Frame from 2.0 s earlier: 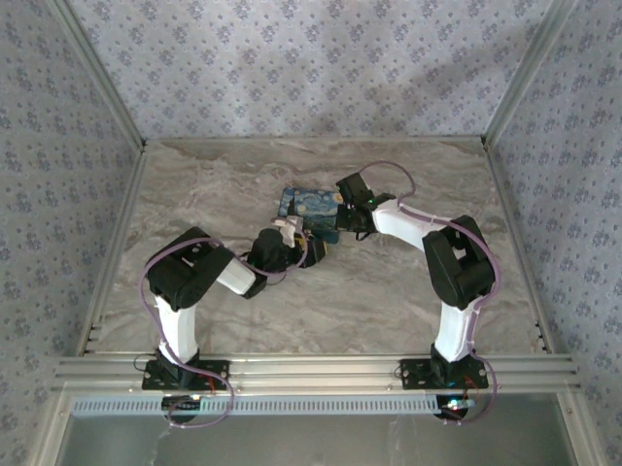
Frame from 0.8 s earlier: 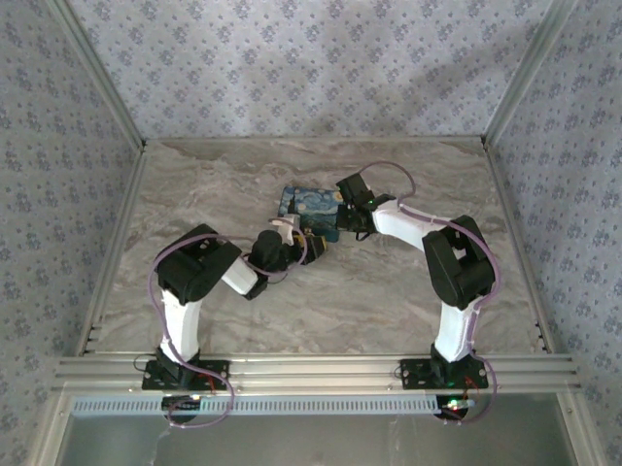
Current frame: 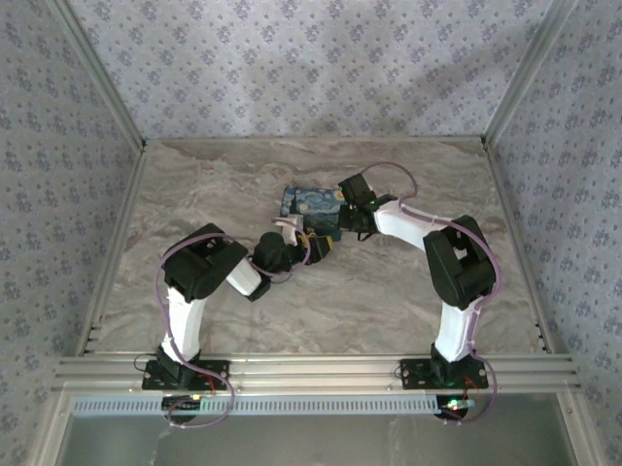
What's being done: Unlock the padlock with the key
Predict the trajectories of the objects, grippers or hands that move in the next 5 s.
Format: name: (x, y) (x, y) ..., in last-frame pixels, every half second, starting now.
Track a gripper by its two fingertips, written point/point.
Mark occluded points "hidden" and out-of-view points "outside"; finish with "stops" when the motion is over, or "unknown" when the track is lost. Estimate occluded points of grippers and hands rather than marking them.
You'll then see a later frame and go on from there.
blue Starry Night box: (313, 215) (313, 216) (313, 216) (313, 216) (313, 216) (315, 216) (316, 215) (317, 211) (320, 206) stops
small padlock: (311, 236) (311, 237) (311, 237) (311, 237) (313, 237) (315, 236) (317, 235) (319, 228) (322, 220) (323, 218) (323, 215)
small silver key: hidden hidden hidden hidden hidden hidden hidden (356, 225) (356, 219) (343, 231) (330, 237)
robot's left gripper: (317, 238)/(330, 239) (316, 242)/(325, 242) (313, 242)/(321, 242) (314, 244)/(319, 244) (315, 245)/(316, 244) (314, 244)/(315, 244) (316, 239)/(317, 238) (318, 233)/(319, 233) (321, 225)/(322, 224) (322, 223)/(323, 222) (323, 219)/(324, 218)
robot's right gripper: (350, 222)/(351, 222) (350, 222)/(351, 222) (350, 222)/(351, 222) (351, 223)/(352, 223) (354, 223)/(355, 223) (366, 224)/(366, 225) (364, 231)/(365, 231) (361, 231)/(362, 231) (361, 224)/(362, 224) (346, 234)/(346, 235) (333, 238)/(333, 238)

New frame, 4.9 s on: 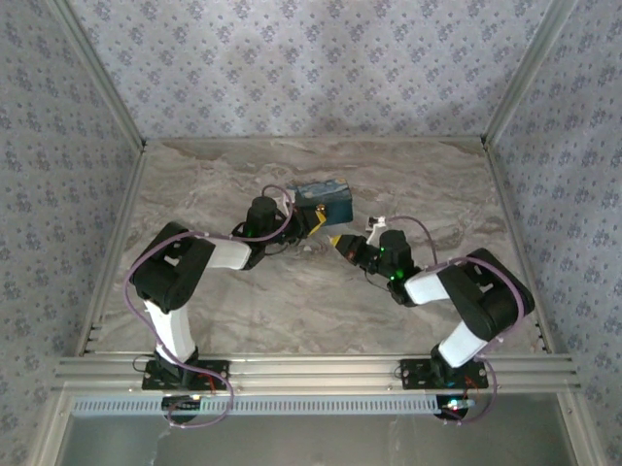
small silver key: (330, 238) (328, 232) (328, 228) (327, 227) (327, 226) (329, 228) (329, 225) (330, 230) (330, 227) stops
robot's right gripper: (334, 240)/(334, 240) (332, 234)/(333, 234) (334, 232)/(334, 232) (332, 228)/(333, 229) stops

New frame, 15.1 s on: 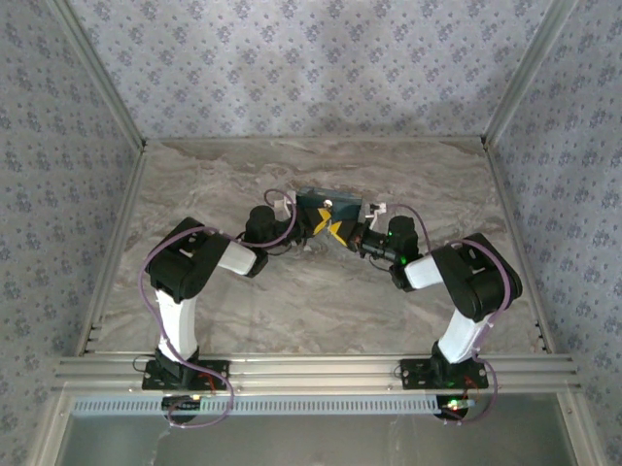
small padlock: (328, 214) (328, 214) (328, 214) (327, 213) (326, 213) (325, 213) (325, 226) (326, 234) (326, 235) hidden hidden
small silver key: (328, 224) (329, 224) (330, 224) (331, 222) (330, 220) (328, 220) (328, 232) (327, 245) (327, 247) hidden hidden
robot's left gripper: (328, 217)/(329, 216) (329, 217)/(329, 216) (329, 217)/(329, 216) (328, 216)/(329, 215) (328, 215)/(328, 215) (326, 216)/(326, 215) (326, 230)/(326, 230) stops
robot's right gripper: (332, 227)/(332, 228) (331, 228)/(331, 229) (334, 227)/(334, 227) (334, 225)/(334, 225) (332, 219)/(332, 220) (330, 220)/(330, 221) (332, 233)/(333, 237) (342, 248)/(348, 252) (329, 247)/(341, 245) (325, 246)/(336, 242) (326, 245)/(332, 242)

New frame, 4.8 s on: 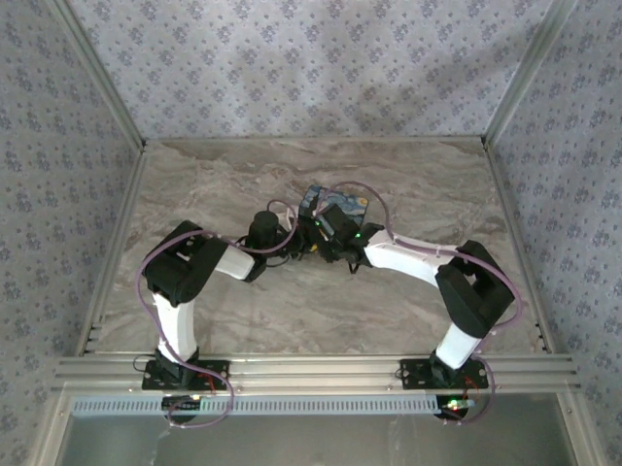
robot's left gripper: (327, 236)/(327, 235) (326, 236)/(327, 235) (323, 245)/(323, 244) (316, 251)/(320, 248) (306, 246)/(314, 242) (285, 241)/(297, 236) (283, 241)/(295, 236) (279, 237)/(292, 231) (280, 219)/(293, 214) (286, 219)/(298, 214) (288, 220)/(300, 215)
robot's right gripper: (325, 246)/(335, 242) (328, 245)/(329, 244) (323, 258)/(334, 254) (333, 246)/(345, 244) (334, 238)/(347, 236) (328, 249)/(342, 246) (327, 249)/(337, 247) (332, 250)/(333, 250) (329, 257)/(330, 257) (327, 259)/(328, 258) (315, 249)/(316, 248)

